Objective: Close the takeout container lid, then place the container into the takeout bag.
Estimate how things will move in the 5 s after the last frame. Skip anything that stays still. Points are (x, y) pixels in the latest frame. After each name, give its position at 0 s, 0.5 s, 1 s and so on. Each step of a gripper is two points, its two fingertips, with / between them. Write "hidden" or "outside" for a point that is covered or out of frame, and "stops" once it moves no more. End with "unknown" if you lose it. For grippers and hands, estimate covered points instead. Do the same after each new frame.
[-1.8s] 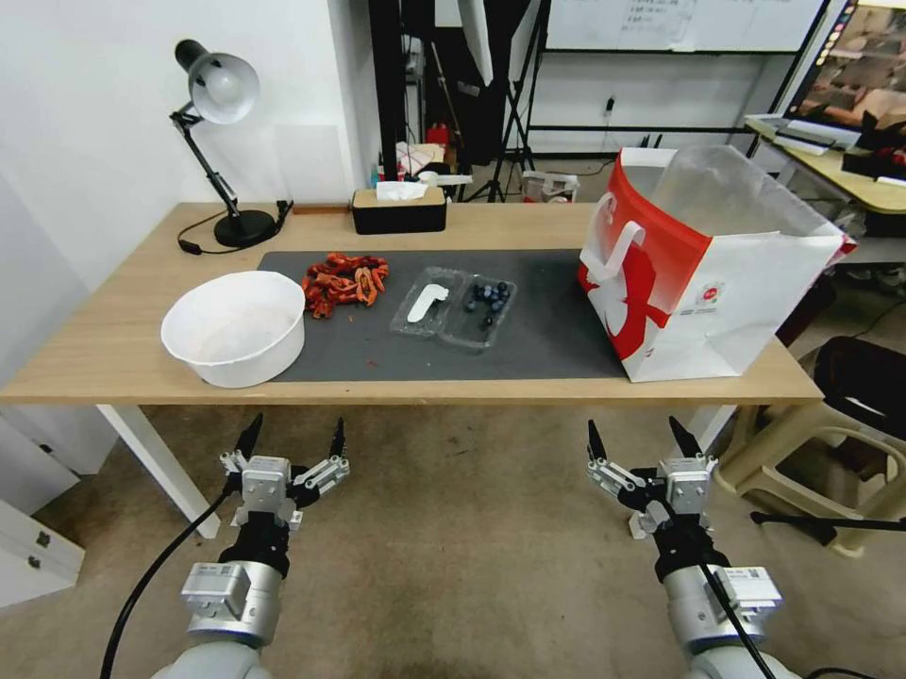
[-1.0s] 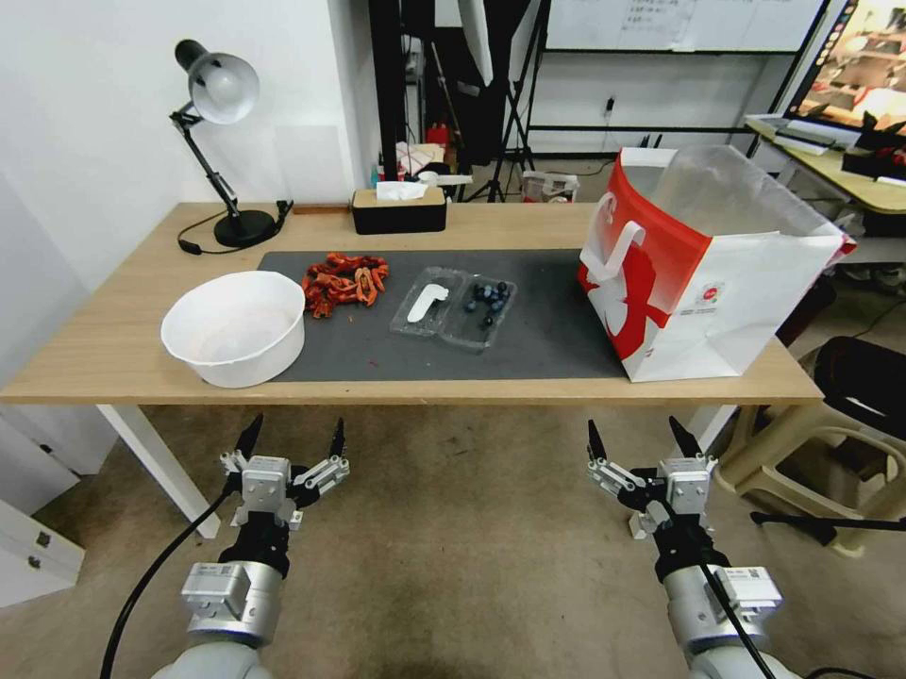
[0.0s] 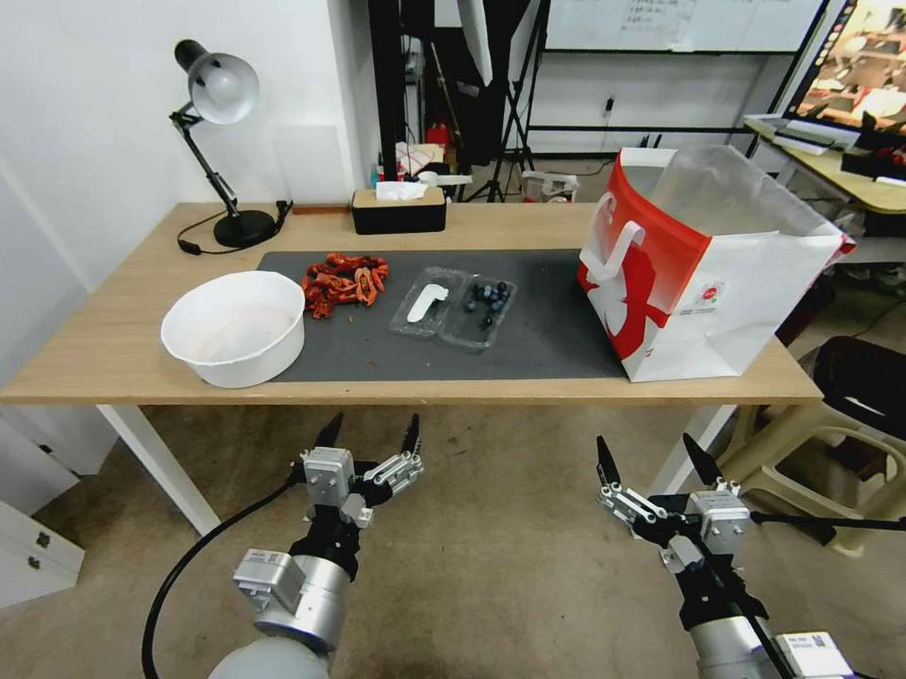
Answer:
robot's left gripper: (343, 415)/(415, 416) (335, 418)/(407, 419) (333, 423)/(405, 424) (335, 433)/(405, 434) (313, 433)/(384, 431) (303, 436)/(373, 433) (303, 442)/(373, 438) (303, 443)/(372, 439) (303, 442)/(372, 438) (308, 444)/(377, 439) (310, 445)/(379, 441)
robot's right gripper: (683, 435)/(600, 438) (674, 435)/(593, 439) (666, 429)/(588, 433) (636, 402)/(569, 407) (590, 347)/(534, 350) (567, 328)/(508, 330) (559, 310)/(501, 308) (541, 321)/(484, 323) (541, 327)/(485, 327) (554, 332)/(499, 331) (569, 332)/(513, 330)

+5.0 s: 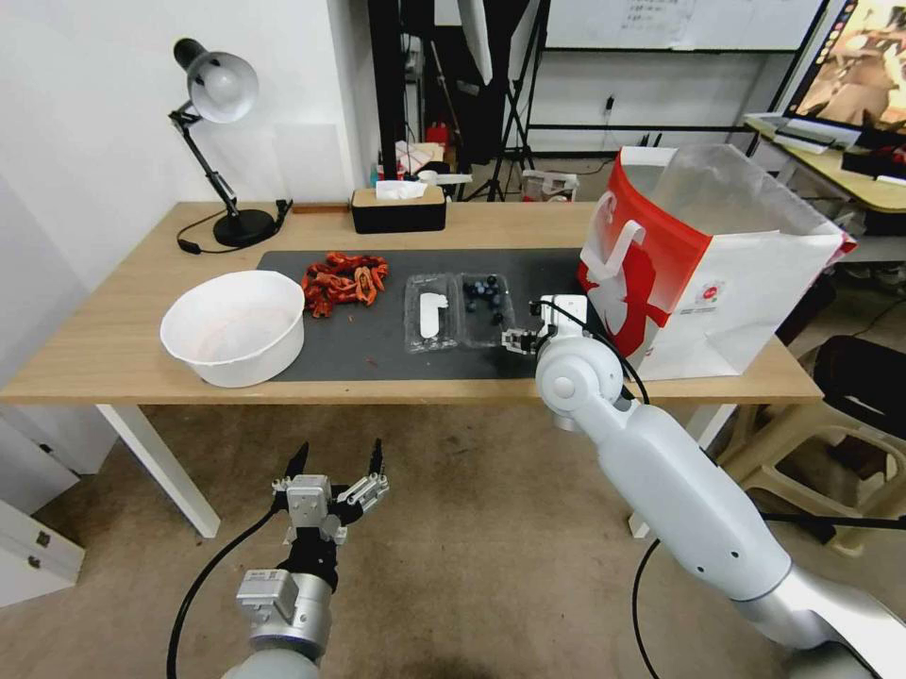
robot's left gripper: (310, 445)/(379, 441) (312, 446)/(381, 443) (309, 441)/(378, 437) (316, 438)/(386, 435) (331, 436)/(398, 431) (378, 396)/(417, 358) (436, 380)/(467, 340) (473, 354)/(507, 314) (469, 350)/(503, 311) (464, 358)/(498, 319) (460, 357)/(492, 318)
robot's right gripper: (569, 332)/(513, 330) (577, 328)/(521, 325) (586, 283)/(525, 289) (635, 337)/(568, 353) (658, 404)/(588, 415) (627, 410)/(560, 424) (629, 426)/(564, 435) (633, 432)/(567, 439) stops

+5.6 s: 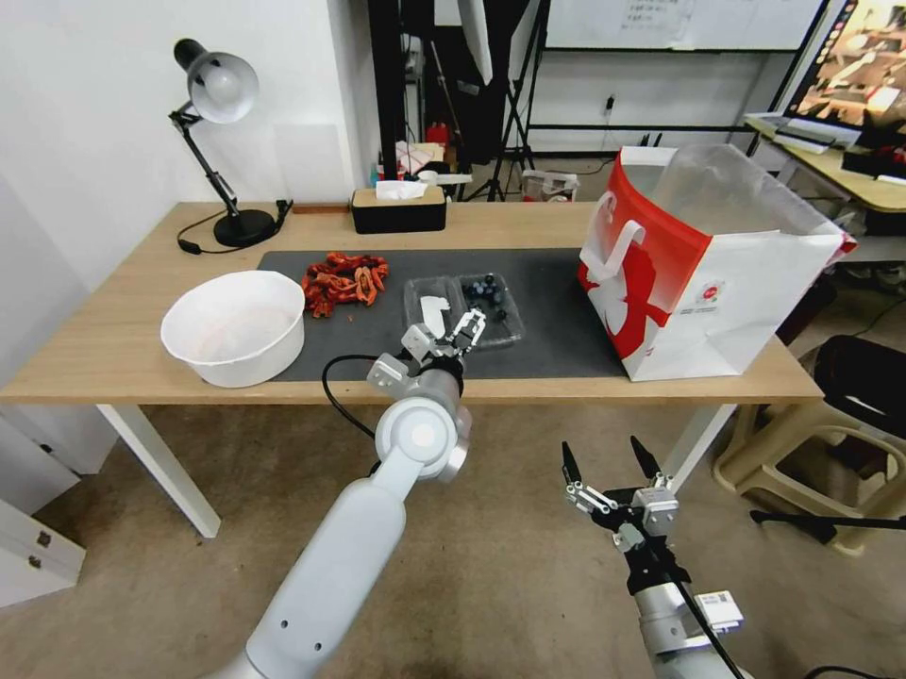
clear plastic clamshell container with blueberries: (462, 313) (476, 305) (489, 298) stops
robot's left gripper: (455, 347)/(482, 305) (467, 325)/(495, 285) (479, 309)/(511, 271) (497, 296)/(531, 261) (522, 293)/(539, 275) (513, 307)/(513, 307) (511, 312)/(511, 311) (511, 313)/(511, 313) (506, 315)/(506, 315) stops
robot's right gripper: (631, 438)/(565, 444) (632, 442)/(565, 448) (637, 444)/(570, 450) (638, 446)/(571, 451) (637, 444)/(570, 449) (655, 365)/(597, 356) (616, 328)/(582, 299) (575, 308)/(542, 276) (548, 285)/(507, 261) (538, 296)/(493, 282) (530, 305)/(485, 295)

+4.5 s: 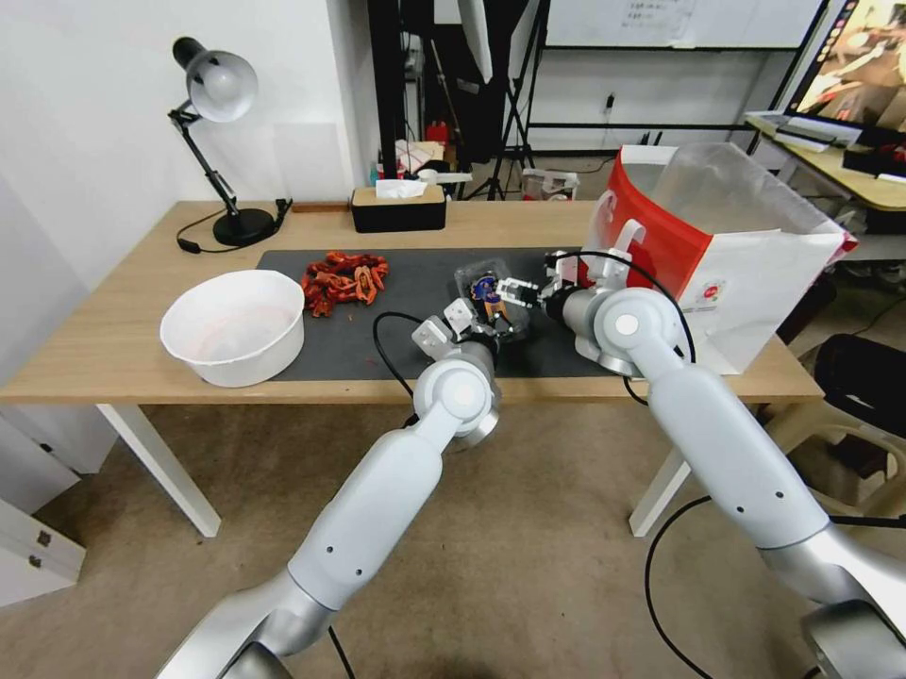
clear plastic clamshell container with blueberries: (493, 303) (494, 301) (494, 301) (491, 302) (489, 303) (486, 304) (483, 305) (483, 306) (470, 303) (485, 258) (508, 203)
robot's left gripper: (502, 314)/(503, 314) (502, 314)/(502, 314) (499, 315)/(500, 315) (502, 314)/(502, 314) (506, 314)/(506, 314) (506, 313)/(506, 313) (501, 311)/(502, 311) (463, 305)/(463, 305) (393, 324)/(401, 322) (350, 369)/(392, 368) (332, 415)/(395, 411)
robot's right gripper: (538, 296)/(493, 282) (530, 305)/(485, 295) (522, 303)/(477, 293) (519, 306)/(476, 294) (512, 310)/(476, 298) (500, 305)/(488, 301) (498, 304)/(498, 304) (500, 302)/(500, 302) (483, 298)/(483, 297) (496, 298)/(495, 298) (497, 282)/(497, 282)

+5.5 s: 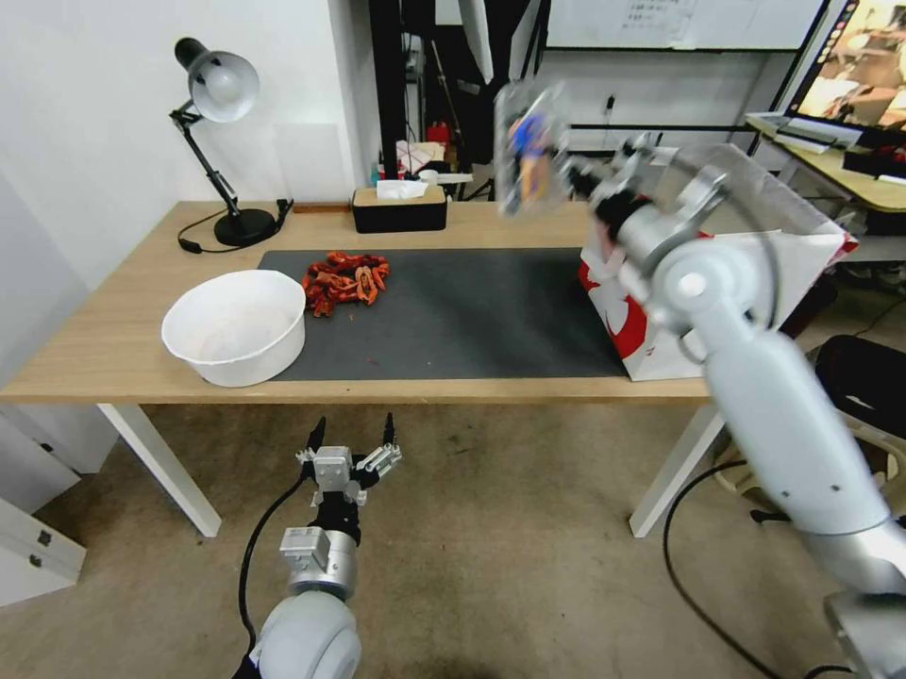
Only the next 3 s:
clear plastic clamshell container with blueberries: (531, 147) (678, 79) (719, 124) hidden hidden hidden hidden
robot's left gripper: (328, 420)/(391, 415) (336, 424)/(399, 420) (338, 431)/(401, 426) (335, 439)/(399, 434) (334, 436)/(398, 431) (320, 433)/(385, 426) (329, 428)/(393, 423)
robot's right gripper: (564, 134)/(563, 134) (730, 78)/(730, 78) (747, 132)/(730, 131) (746, 147)/(675, 147) (686, 201)/(612, 218) (684, 317)/(611, 324) (671, 397)/(602, 400)

